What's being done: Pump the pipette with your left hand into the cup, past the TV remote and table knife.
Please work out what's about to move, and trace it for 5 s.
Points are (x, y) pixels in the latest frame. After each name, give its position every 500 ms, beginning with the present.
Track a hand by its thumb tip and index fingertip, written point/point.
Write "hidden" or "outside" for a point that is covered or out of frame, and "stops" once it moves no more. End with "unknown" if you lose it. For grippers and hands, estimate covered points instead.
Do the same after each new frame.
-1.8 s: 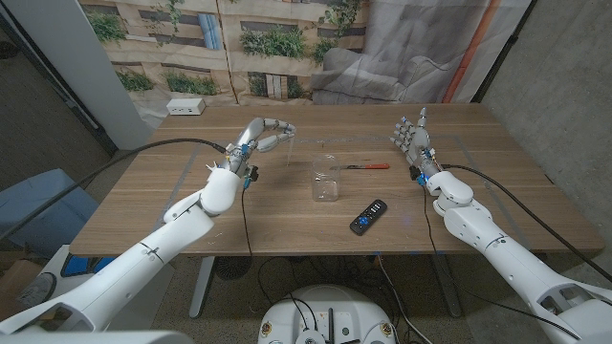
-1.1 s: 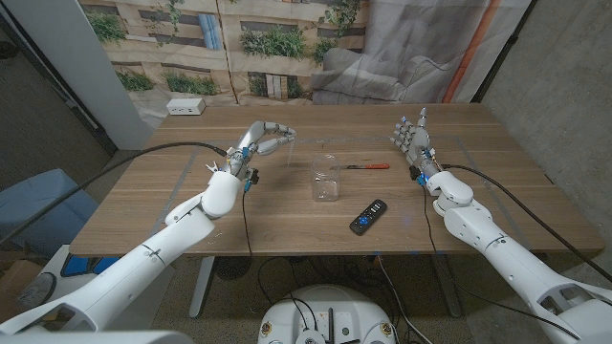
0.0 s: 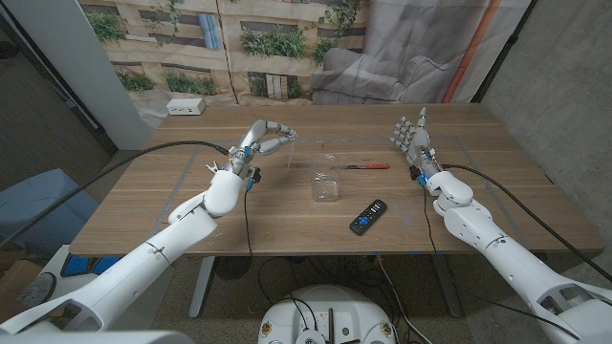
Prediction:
clear plastic pipette: (292, 150) (292, 150) (294, 150) (294, 149) (294, 149) (294, 147) (290, 145) (282, 145) (273, 145) (262, 146) (253, 150)
left robot hand: (295, 139)/(297, 136) (295, 137)/(297, 135) (295, 139)/(298, 136) (295, 140)/(298, 136) (296, 139)/(298, 135) (296, 136)/(298, 133) (295, 134)/(298, 130) (291, 134)/(294, 131) (284, 138)/(288, 134) (274, 140)/(277, 137) (268, 145)/(271, 141)

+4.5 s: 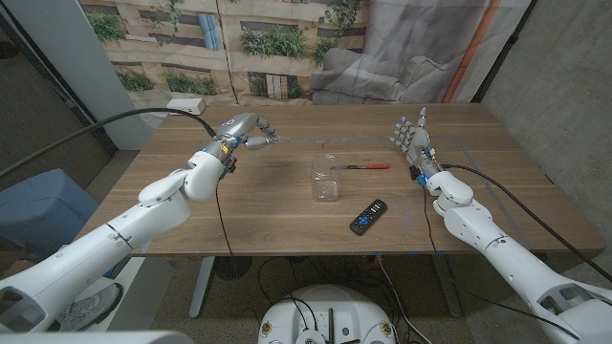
clear plastic pipette: (262, 146) (253, 150) (248, 154) (243, 158) (239, 161) (239, 164) (240, 168) (241, 174) (241, 179) stops
left robot hand: (274, 140)/(277, 137) (268, 145)/(271, 141) (262, 150)/(266, 146) (257, 156)/(261, 152) (254, 159)/(258, 155) (255, 162)/(258, 157) (256, 166)/(260, 162) (257, 172)/(261, 168) (258, 176)/(260, 170) (262, 180)/(258, 164) (262, 171)/(259, 155)

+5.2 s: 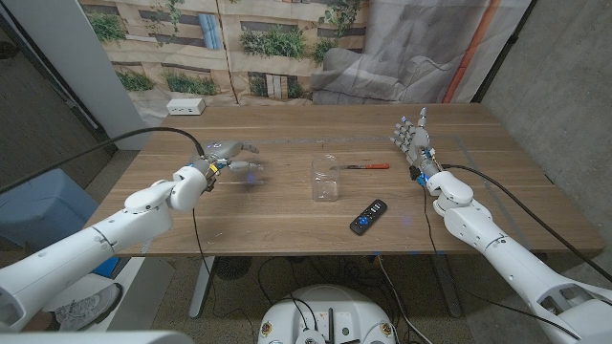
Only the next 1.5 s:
left robot hand: (262, 168)/(259, 152) (265, 153)/(258, 140) (261, 140)/(253, 131) (256, 128)/(249, 126)

